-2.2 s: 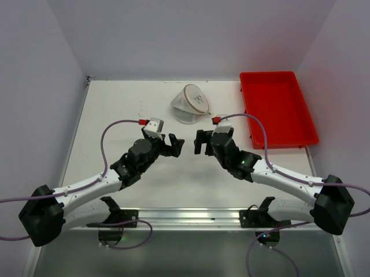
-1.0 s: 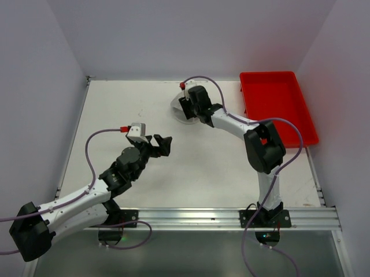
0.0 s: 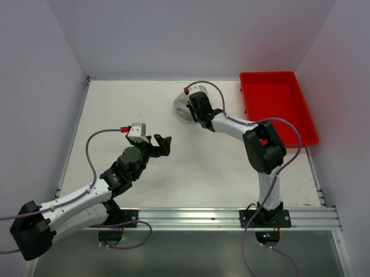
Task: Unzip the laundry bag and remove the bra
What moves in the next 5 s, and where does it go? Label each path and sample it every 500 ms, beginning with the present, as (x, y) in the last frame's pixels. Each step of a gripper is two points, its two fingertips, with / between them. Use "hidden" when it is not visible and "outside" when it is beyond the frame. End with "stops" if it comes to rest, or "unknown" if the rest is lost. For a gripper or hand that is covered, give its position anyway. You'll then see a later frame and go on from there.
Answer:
white mesh laundry bag: (191, 105) (188, 127) (185, 135) stops
robot's left gripper: (151, 135)/(170, 136) (146, 135)/(165, 134) (150, 139)/(169, 138) (159, 142)/(175, 143) (166, 140)/(175, 141) (166, 139)/(177, 140) (172, 139)/(172, 139) stops
robot's right gripper: (197, 113)/(199, 112) (172, 127)/(180, 125) (192, 133)/(201, 131) (189, 155)/(195, 154) (180, 163)/(186, 161) (179, 168)/(184, 165) (176, 169)/(182, 166) (179, 165)/(185, 162) (179, 161)/(185, 159) stops

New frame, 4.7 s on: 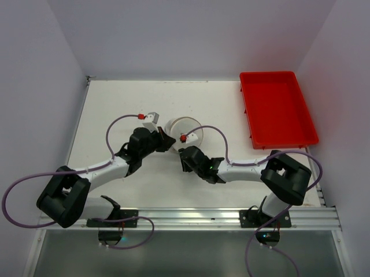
white mesh laundry bag: (184, 136) (184, 136) (184, 136) (180, 133) (185, 131) (189, 130) (190, 130) (189, 130) stops
robot's left gripper: (175, 139)/(175, 139) (175, 139)/(175, 139) (174, 140)/(174, 140) (169, 137)/(169, 137) (172, 131)/(172, 131) (166, 125)/(178, 124) (166, 144)/(178, 139) (175, 141)/(180, 137) (177, 135)/(177, 135) (172, 133)/(172, 133) (162, 122)/(169, 119)
robot's right gripper: (181, 161)/(187, 159) (180, 159)/(184, 157) (182, 157)/(183, 157) (187, 153)/(187, 153) (191, 151)/(192, 151) (187, 151)/(188, 151) (184, 149)/(185, 148) (181, 149)/(182, 149) (185, 148)/(185, 148) (193, 149)/(194, 149) (189, 152)/(189, 151)

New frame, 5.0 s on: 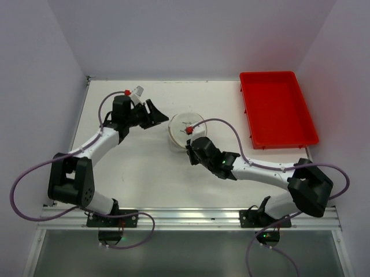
white mesh laundry bag: (187, 132) (185, 130) (183, 128) (184, 129) (184, 129) (181, 128) (179, 130) (177, 131) (175, 129) (172, 130) (172, 133)
robot's left gripper: (161, 122)/(168, 118) (157, 136)/(167, 131) (165, 136)/(173, 132) (169, 132)/(172, 131) (171, 130)/(171, 130) (168, 126)/(168, 126) (158, 124)/(165, 120) (147, 130)/(157, 124) (146, 137)/(158, 129) (155, 139)/(164, 130) (165, 132)/(165, 132)
robot's right gripper: (188, 152)/(188, 151) (179, 145)/(179, 145) (174, 144)/(175, 144) (172, 144)/(173, 144) (175, 144)/(175, 144) (191, 141)/(191, 141) (188, 142)/(189, 141) (182, 144)/(183, 144) (173, 145)/(174, 145) (165, 144)/(165, 144) (166, 146)/(167, 146)

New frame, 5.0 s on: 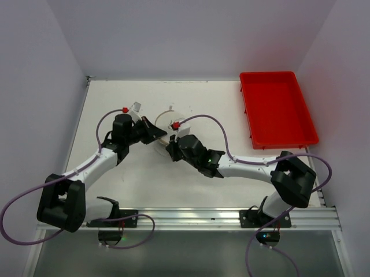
white mesh laundry bag: (172, 133) (176, 131) (181, 133) (180, 131) (177, 130) stops
robot's left gripper: (166, 132)/(166, 132) (169, 127)/(169, 127) (161, 125)/(171, 122) (155, 138)/(166, 132) (162, 135)/(168, 130) (168, 131)/(168, 131) (166, 123)/(166, 123) (158, 123)/(166, 119) (157, 138)/(166, 134) (164, 136)/(167, 134) (166, 130)/(166, 130)
robot's right gripper: (167, 147)/(168, 147) (183, 147)/(184, 147) (180, 149)/(181, 148) (172, 145)/(173, 144) (168, 144)/(168, 144) (173, 146)/(173, 146) (186, 144)/(186, 144) (180, 148)/(180, 148) (171, 144)/(171, 144) (168, 143)/(168, 143) (175, 143)/(175, 143)

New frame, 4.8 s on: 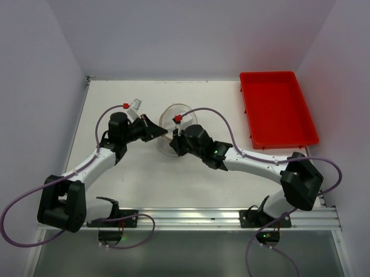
white mesh laundry bag: (177, 130) (176, 130) (177, 132) (175, 138) (178, 139) (179, 140) (179, 141) (174, 139) (175, 138) stops
robot's left gripper: (166, 130)/(166, 130) (164, 129)/(164, 129) (162, 129)/(165, 128) (154, 122)/(163, 119) (155, 131)/(163, 129) (160, 131)/(169, 129) (163, 133)/(163, 133) (161, 142)/(162, 141) (154, 135)/(165, 132) (155, 120)/(168, 117) (160, 129)/(169, 126)
robot's right gripper: (171, 144)/(171, 143) (185, 143)/(185, 143) (190, 141)/(190, 141) (189, 146)/(190, 145) (191, 151)/(198, 146) (185, 137)/(193, 133) (182, 134)/(189, 130) (174, 110)/(175, 110) (180, 121)/(180, 121) (177, 123)/(177, 123) (178, 126)/(178, 126)

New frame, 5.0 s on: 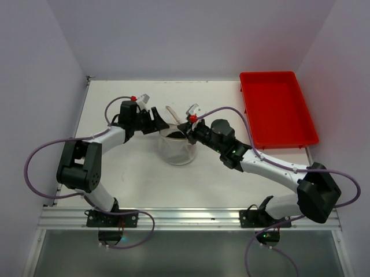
white mesh laundry bag: (176, 141) (178, 142) (180, 144) (182, 145) (187, 150) (188, 151) (186, 156) (184, 157) (184, 156) (184, 154) (180, 149)
black bra: (176, 140) (175, 140) (171, 141) (170, 142) (171, 143) (172, 144) (170, 148) (167, 149) (166, 148) (166, 147) (165, 143)
robot's left gripper: (160, 129)/(169, 126) (162, 134)/(162, 134) (160, 134)/(160, 134) (159, 133)/(159, 133) (161, 135)/(161, 135) (164, 134)/(164, 134) (158, 138)/(164, 137) (156, 142)/(156, 142) stops
robot's right gripper: (178, 126)/(178, 126) (180, 115)/(180, 115) (197, 123)/(201, 122) (200, 134)/(211, 133) (186, 124)/(196, 122) (172, 147)/(182, 141) (168, 159)/(178, 151) (169, 156)/(180, 148) (166, 148)/(177, 141) (170, 147)/(173, 145) (168, 139)/(168, 139)

